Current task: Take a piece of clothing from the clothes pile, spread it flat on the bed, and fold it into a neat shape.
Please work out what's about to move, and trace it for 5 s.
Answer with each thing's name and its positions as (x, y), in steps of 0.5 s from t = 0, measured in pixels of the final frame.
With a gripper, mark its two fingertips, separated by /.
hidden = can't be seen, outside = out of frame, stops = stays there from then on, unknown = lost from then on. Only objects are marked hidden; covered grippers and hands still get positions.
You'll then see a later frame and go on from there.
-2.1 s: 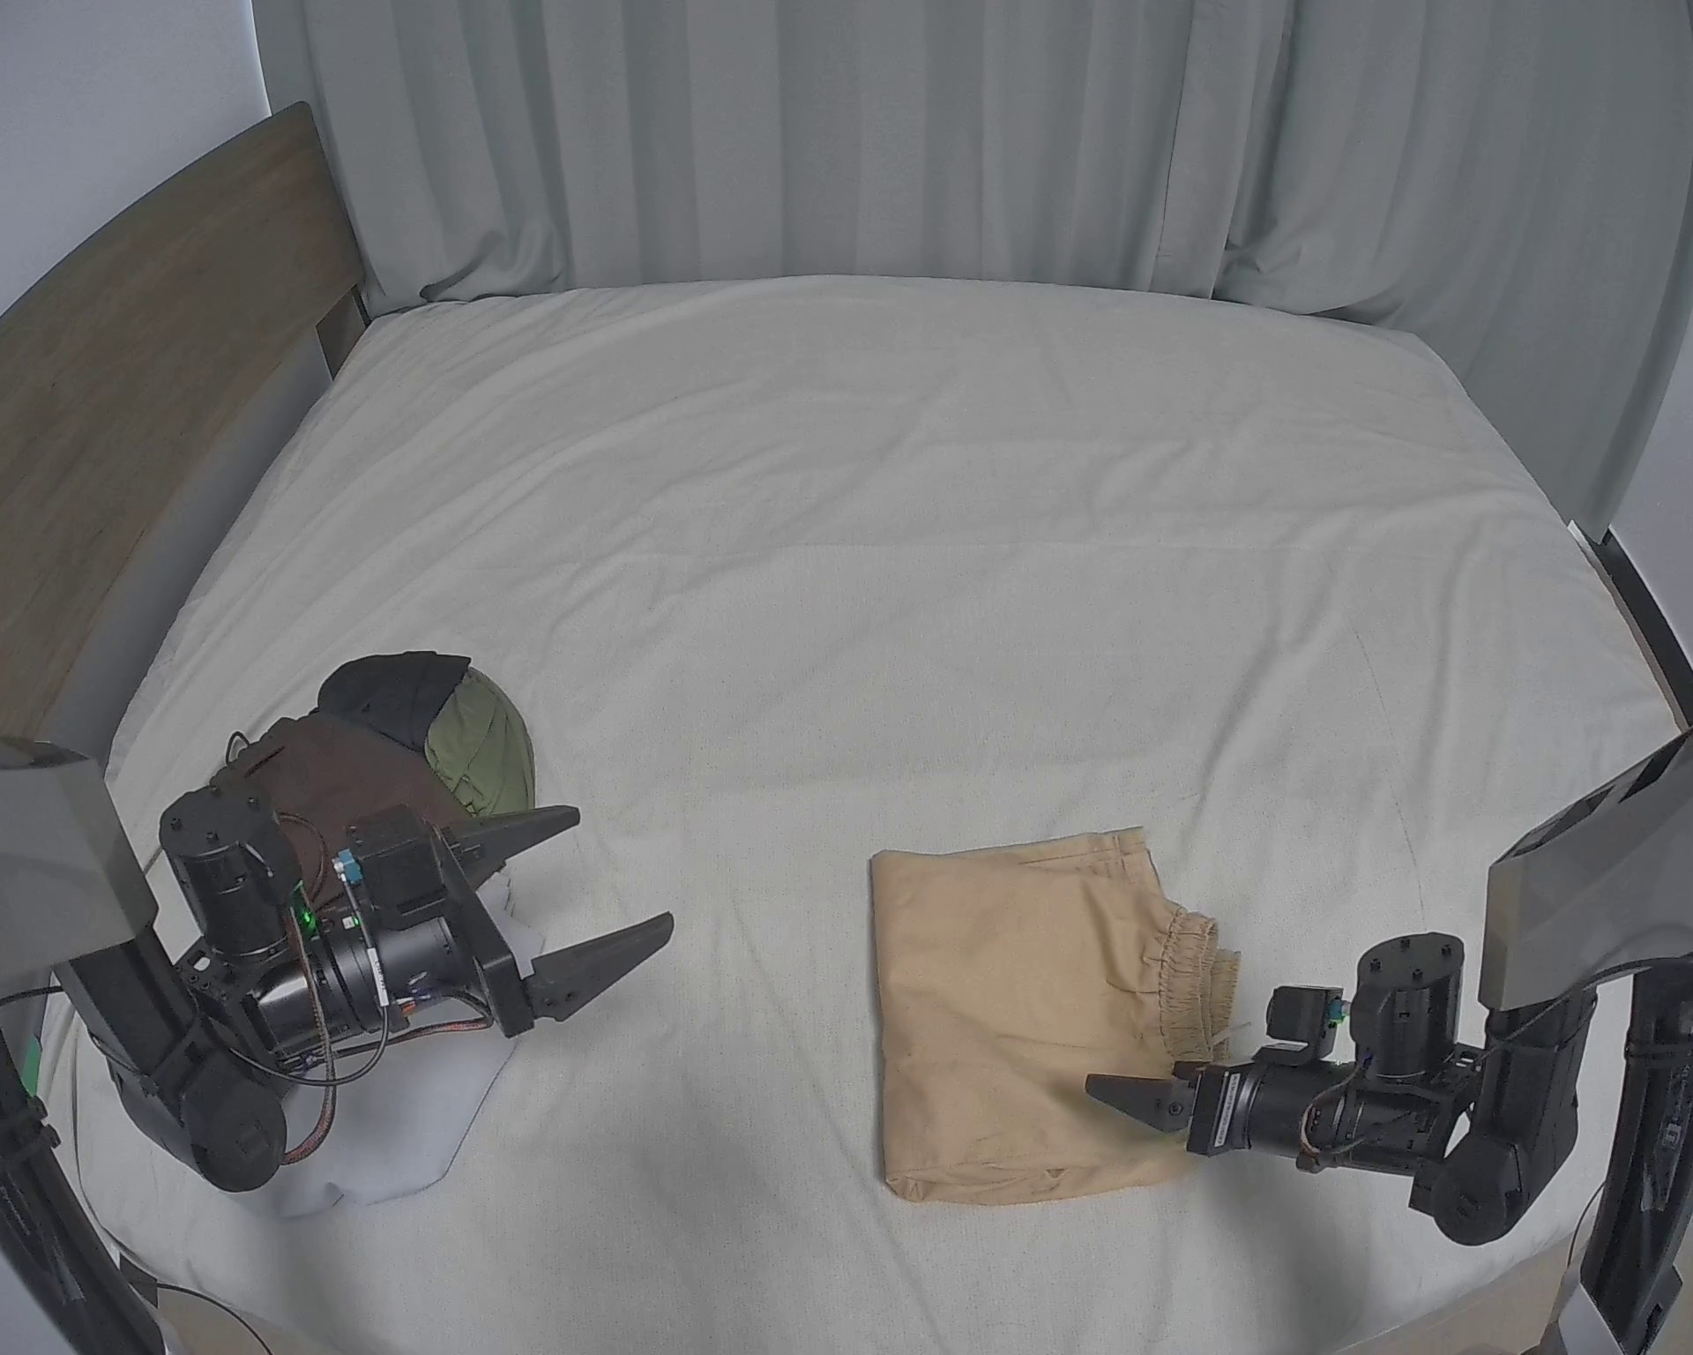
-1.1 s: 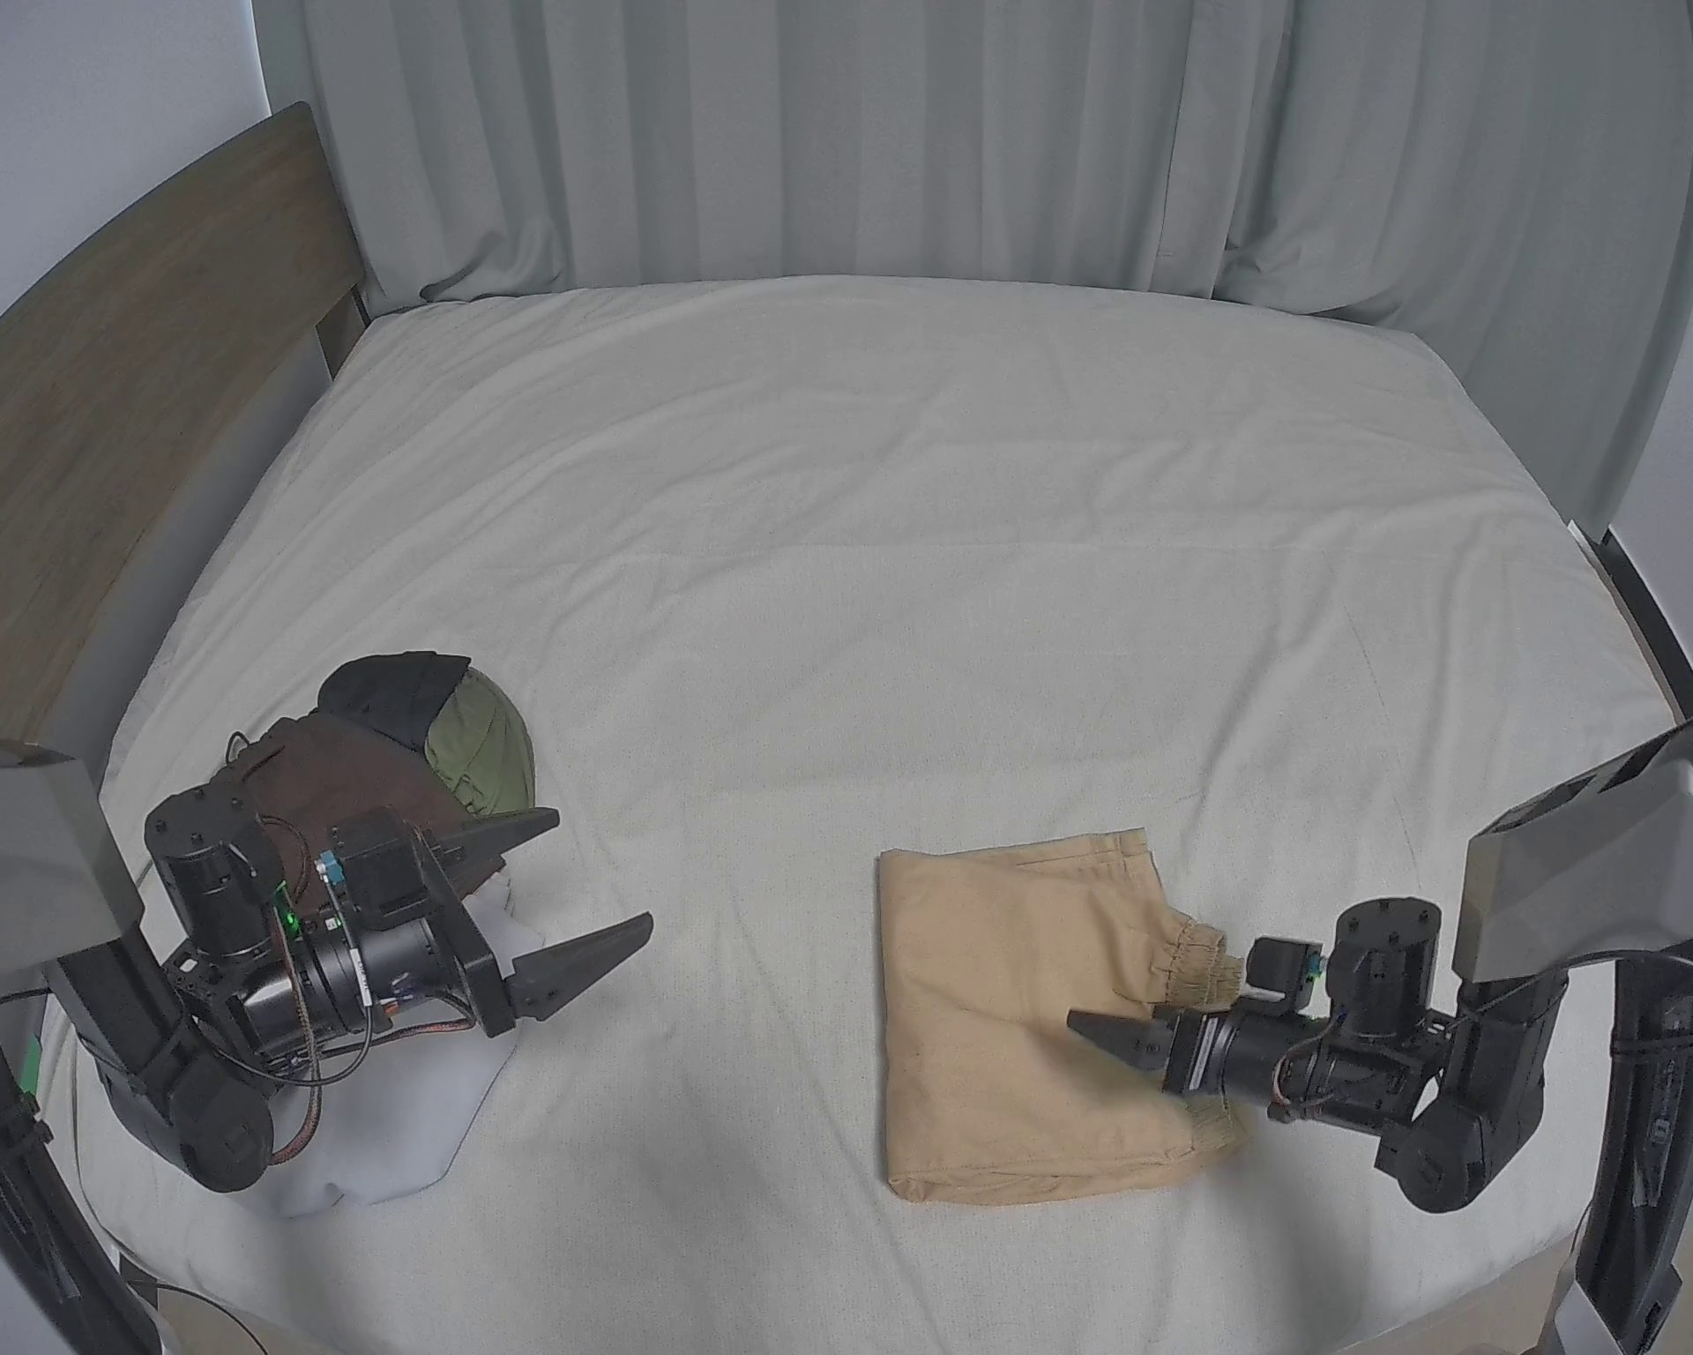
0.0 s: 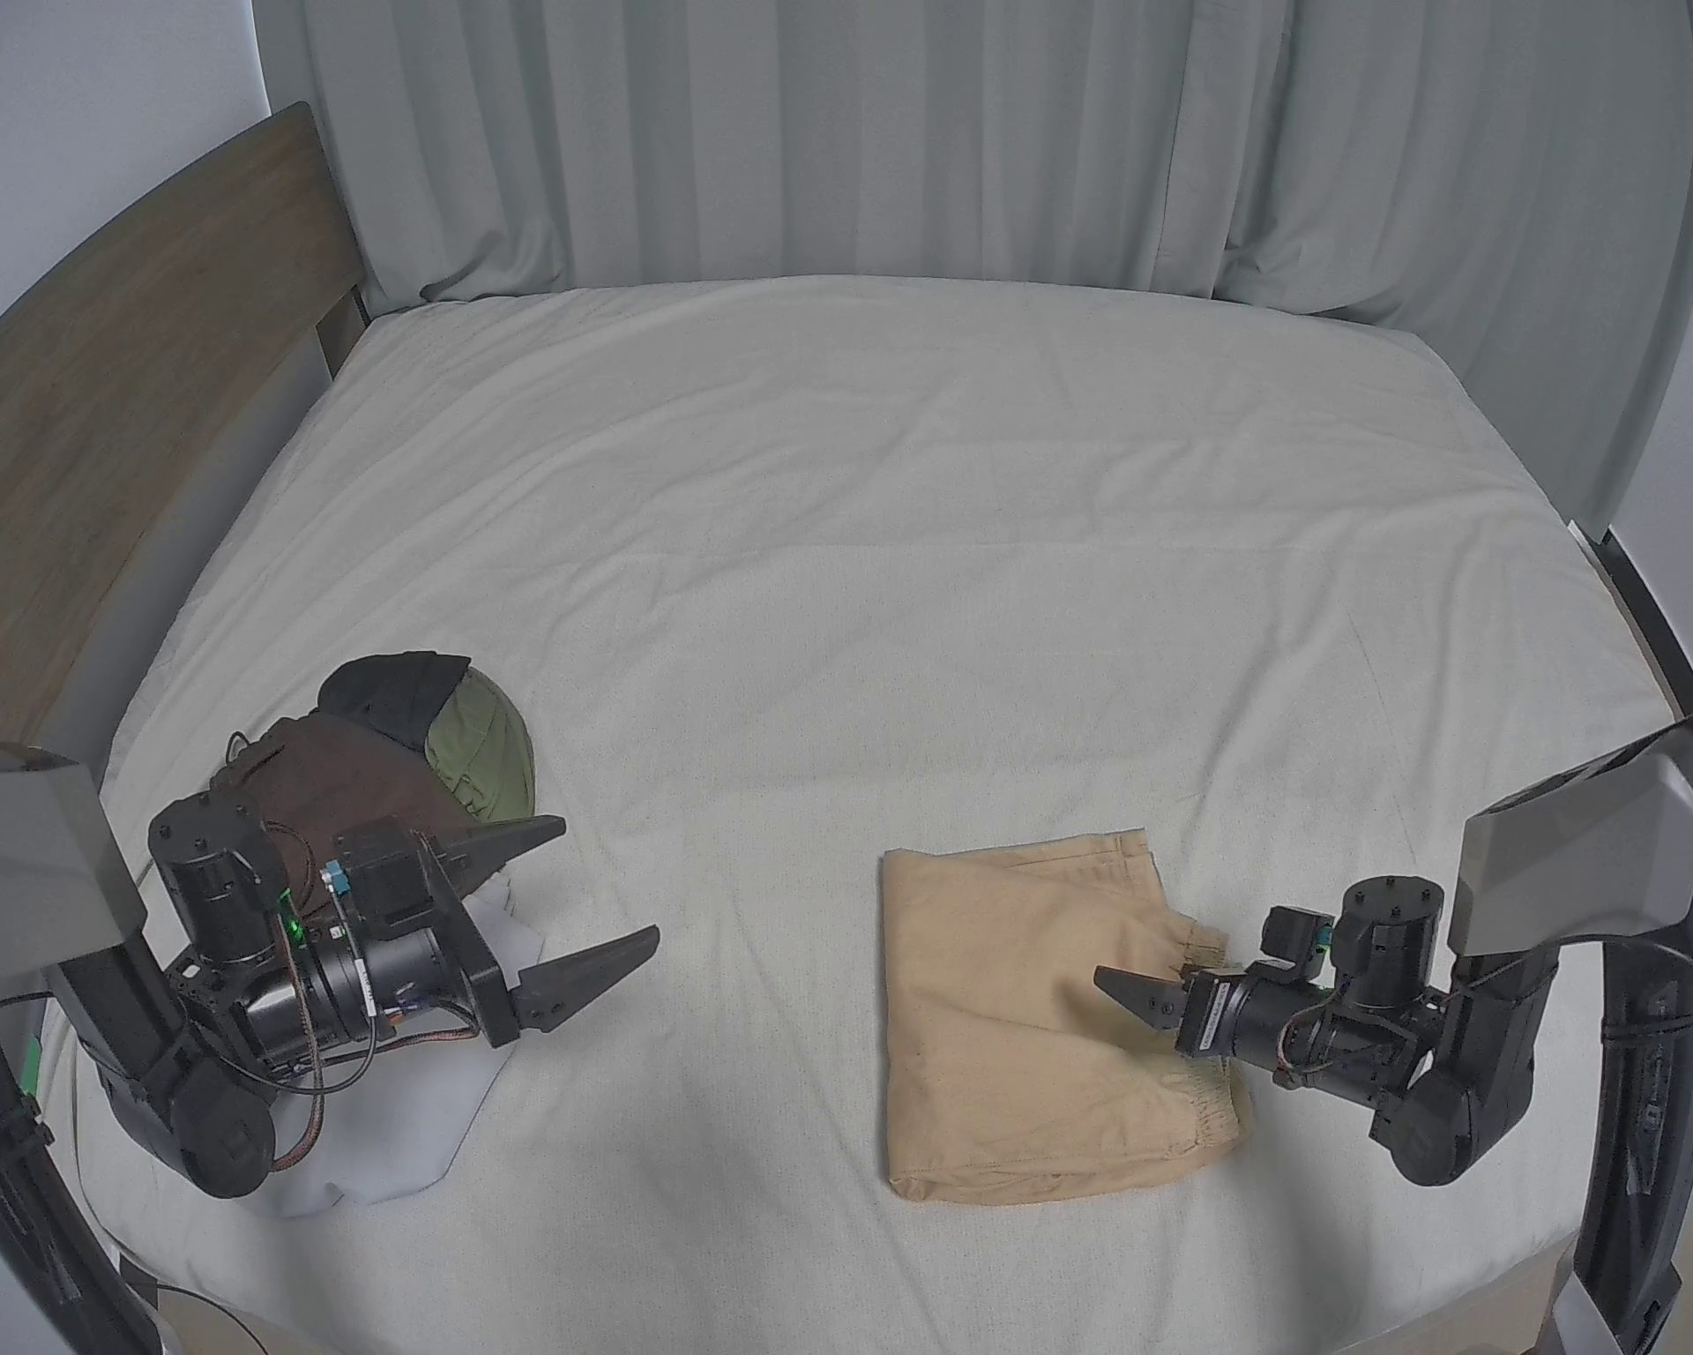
robot's right gripper: (1100, 968)/(1184, 967) (1148, 1087)/(1231, 1051) (1165, 1121)/(1247, 1093) (1165, 1127)/(1246, 1104) (1116, 1123)/(1197, 1109) (1108, 1122)/(1188, 1106) (1104, 1123)/(1186, 1106) (1120, 1120)/(1172, 1109) (1140, 1116)/(1152, 1113) (1136, 1103)/(1149, 1100) (1123, 1066)/(1136, 1062)

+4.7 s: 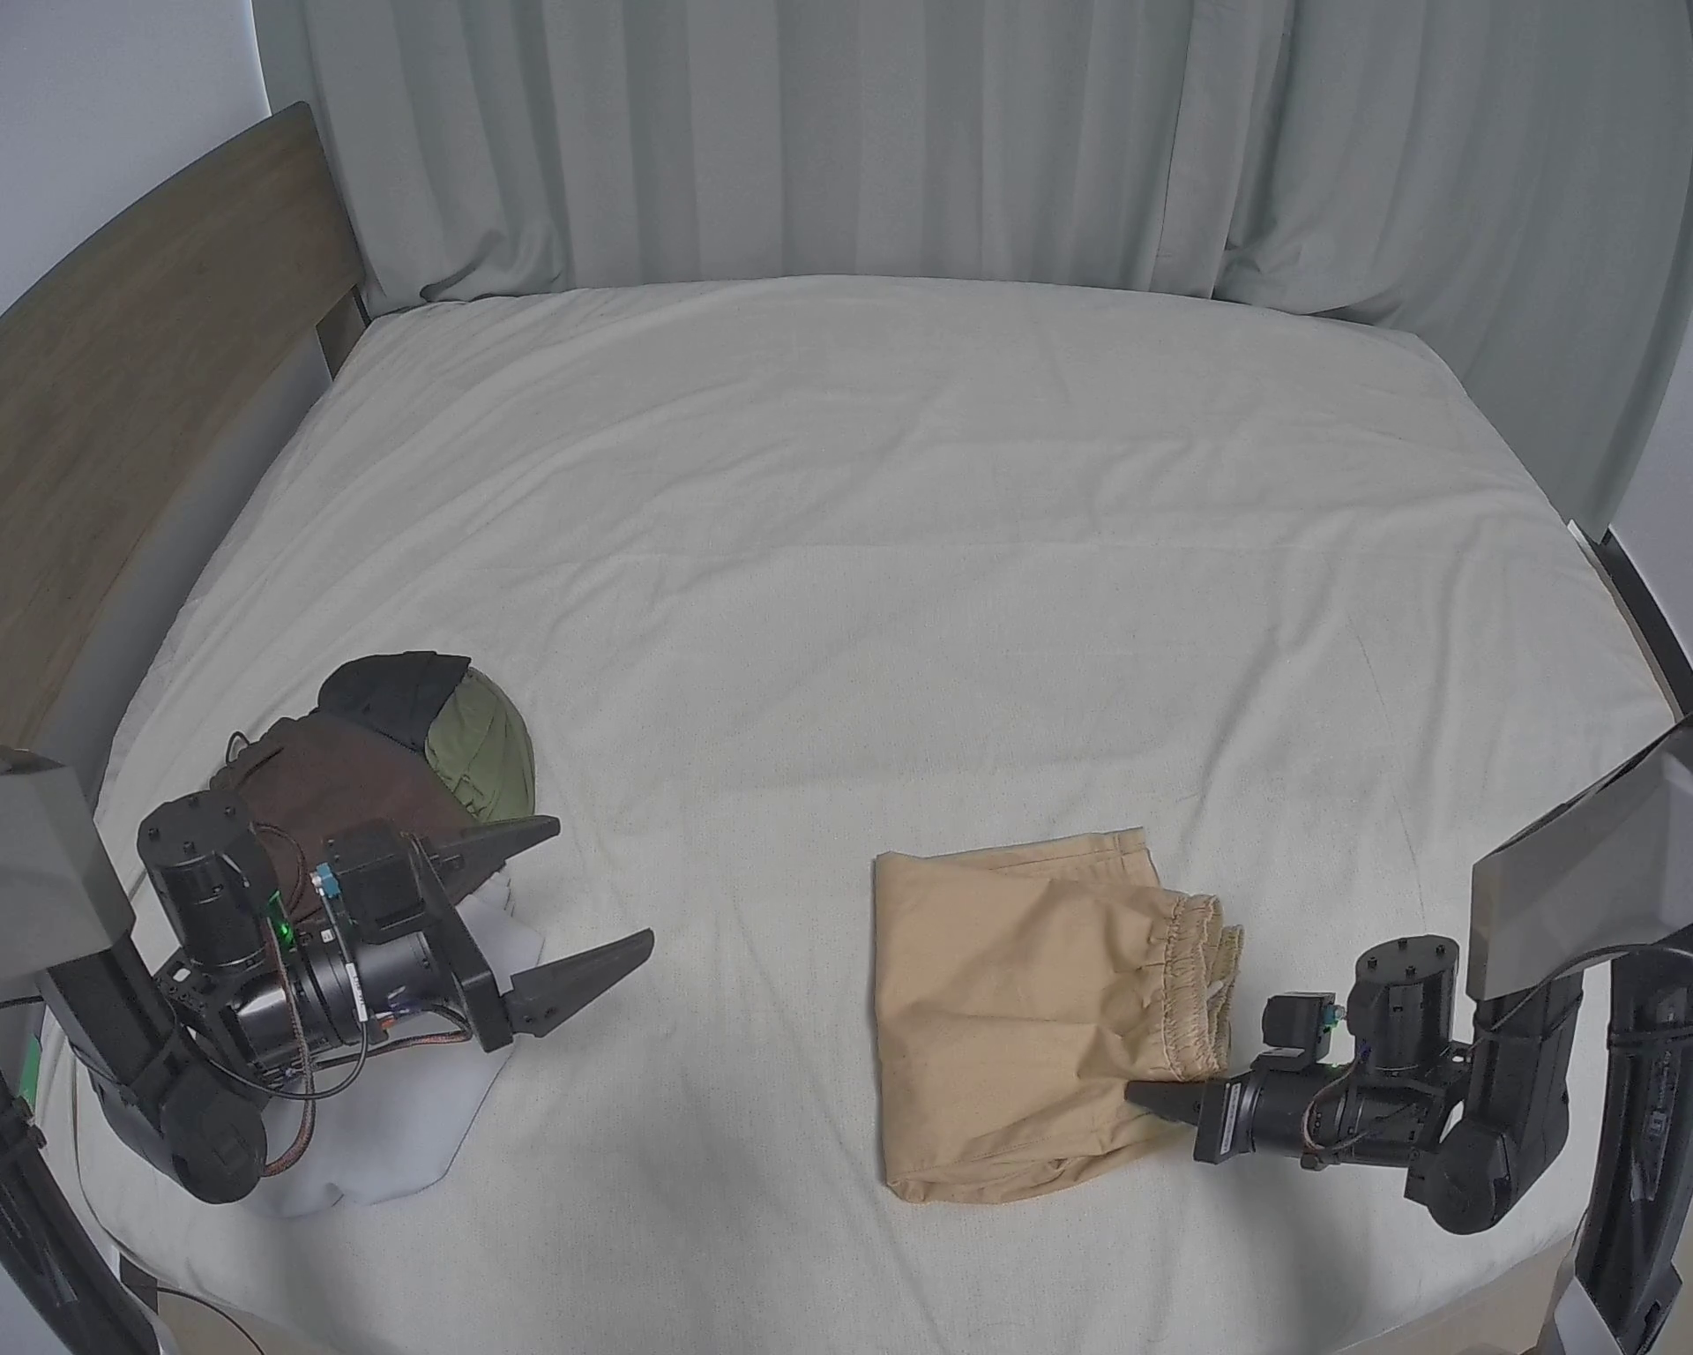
folded khaki shorts: (1042, 1014) (1040, 1003) (1037, 995) (1035, 989) (1024, 979) (999, 945) (969, 883) (928, 816) (906, 744) (906, 692) (913, 636)
robot's left gripper: (559, 831)/(648, 941) (559, 831)/(647, 942) (555, 830)/(643, 942) (554, 840)/(641, 955) (530, 858)/(622, 973) (487, 824)/(581, 937) (473, 812)/(568, 924) (471, 812)/(566, 924) (473, 816)/(567, 927) (476, 824)/(570, 935) (481, 839)/(574, 950)
robot's right gripper: (1132, 1085)/(1144, 1081) (1121, 1055)/(1133, 1050) (1115, 1033)/(1127, 1028) (1113, 1014)/(1125, 1008) (1090, 992)/(1100, 986) (1059, 922)/(1070, 916) (1034, 846)/(1044, 839) (1011, 760)/(1019, 757) (983, 680)/(990, 679) (986, 633)/(993, 634) (977, 569)/(984, 572)

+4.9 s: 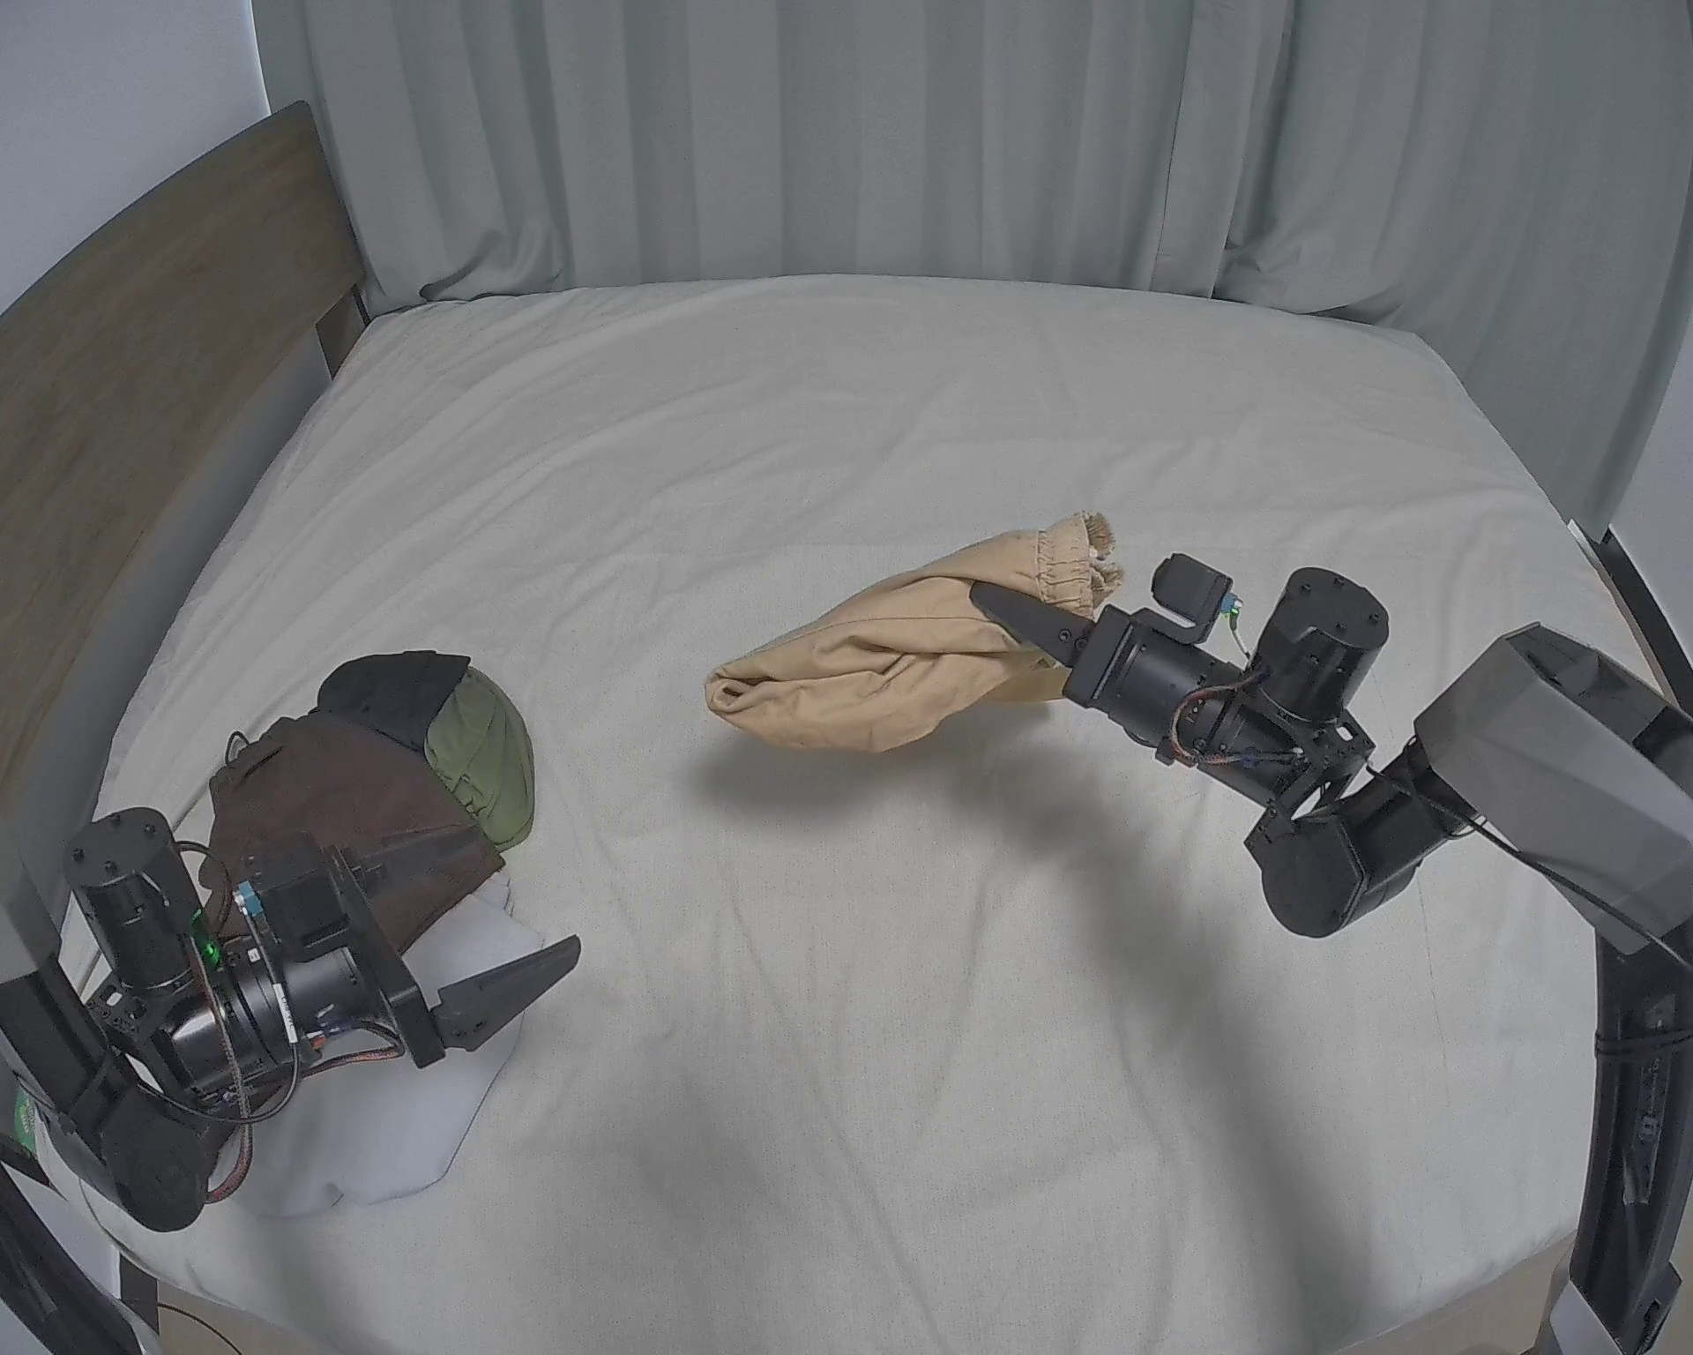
folded khaki shorts: (913, 646) (913, 597) (913, 548) (917, 606) (920, 664) (926, 712) (928, 716) (933, 721) stops
robot's right gripper: (979, 584)/(986, 586) (974, 548)/(981, 551) (964, 489)/(971, 493) (975, 513)/(982, 516) (977, 628)/(985, 631) (987, 731)/(995, 732) (991, 751)/(999, 752) (978, 753)/(1022, 757) (1043, 753)/(1096, 758) (1023, 706)/(1078, 707) (978, 743)/(1035, 740)

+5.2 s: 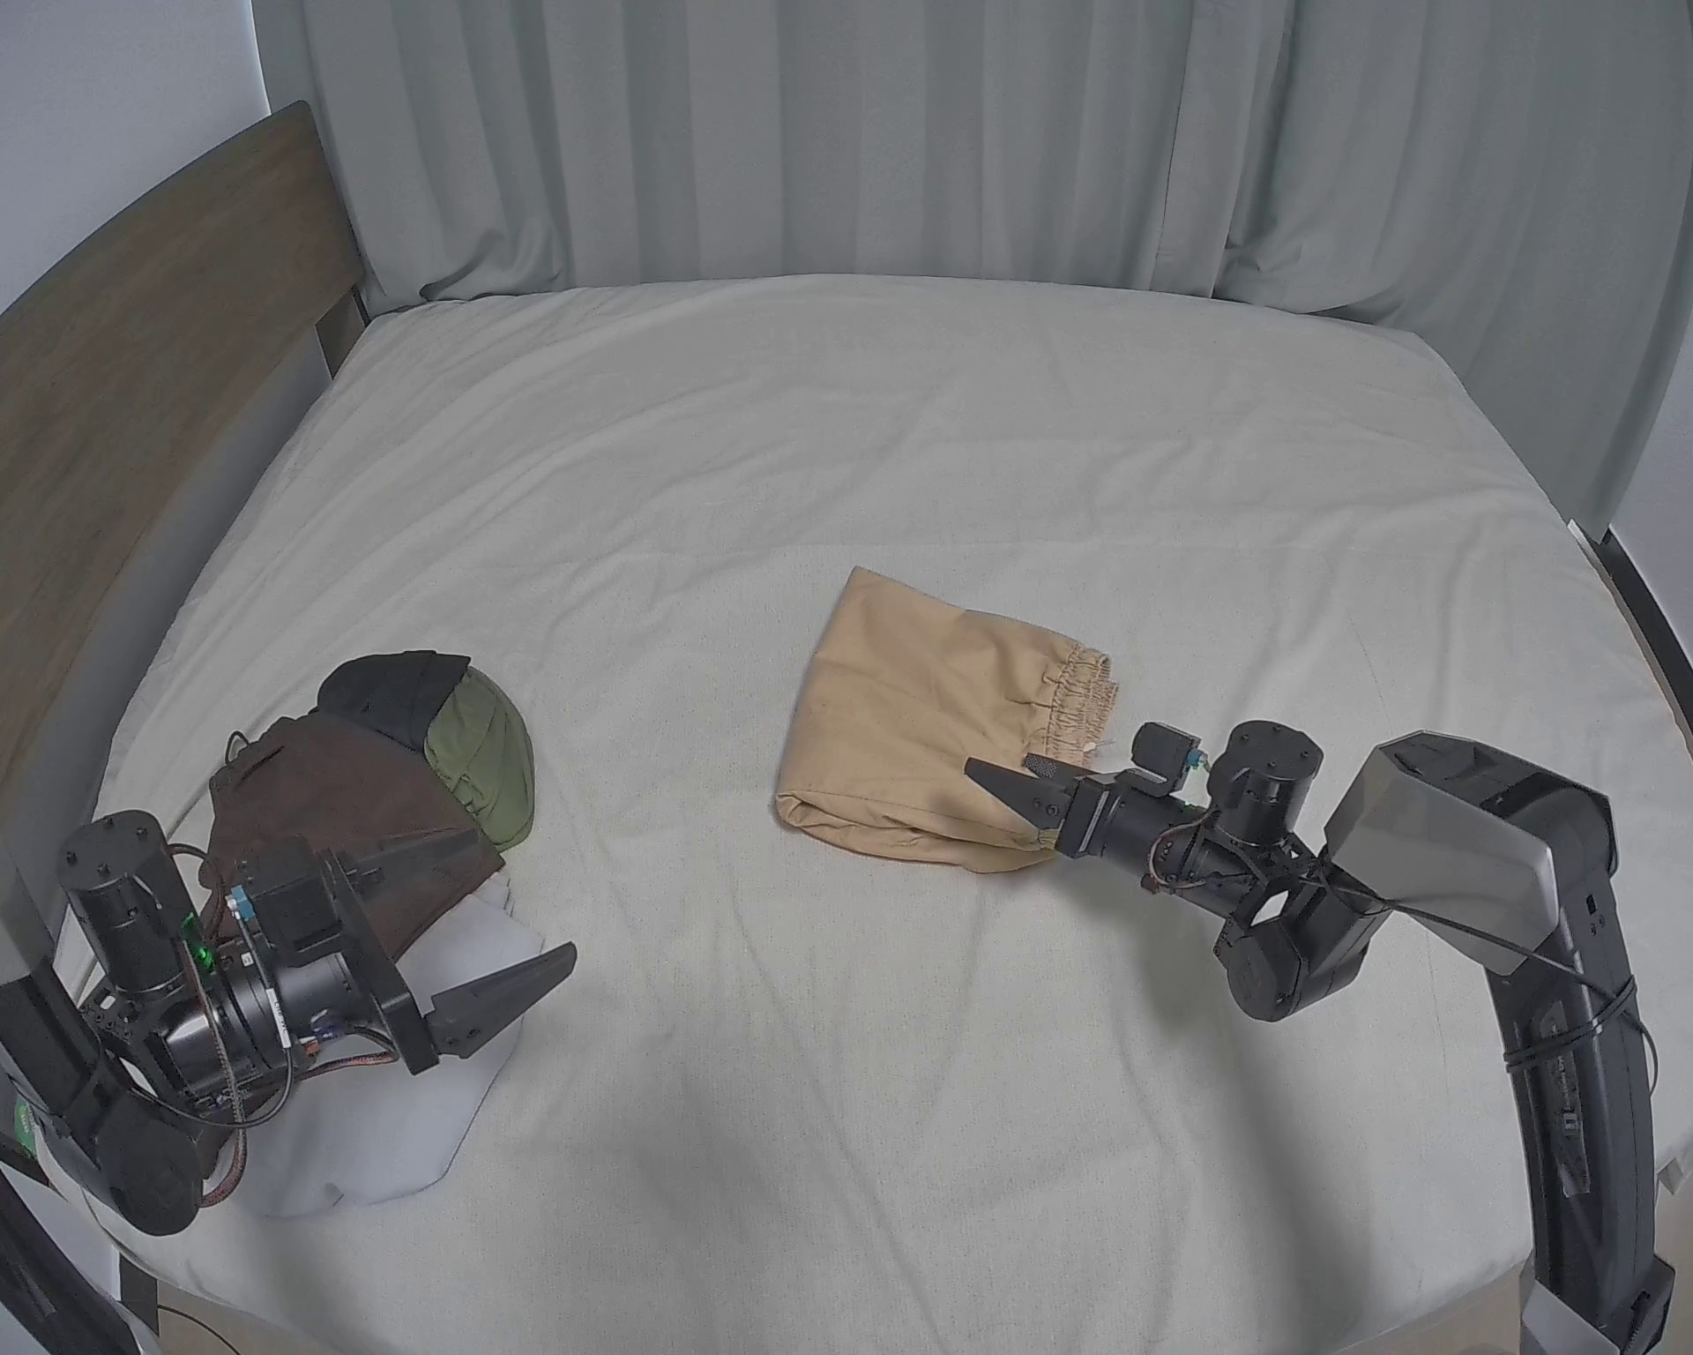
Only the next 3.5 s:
robot's left gripper: (477, 839)/(569, 954) (480, 847)/(571, 962) (491, 872)/(583, 1002) (499, 885)/(592, 1071) (391, 924)/(482, 1175) (220, 1012)/(317, 1254) (190, 1160)/(313, 1315) (72, 1131)/(192, 1197)
robot's right gripper: (973, 762)/(1030, 758) (971, 768)/(1029, 765) (1000, 719)/(1063, 708) (1135, 677)/(1211, 623) (1462, 758)/(1509, 660) (1614, 1021)/(1656, 866) (1599, 1106)/(1679, 1046) (1591, 1137)/(1681, 1071)

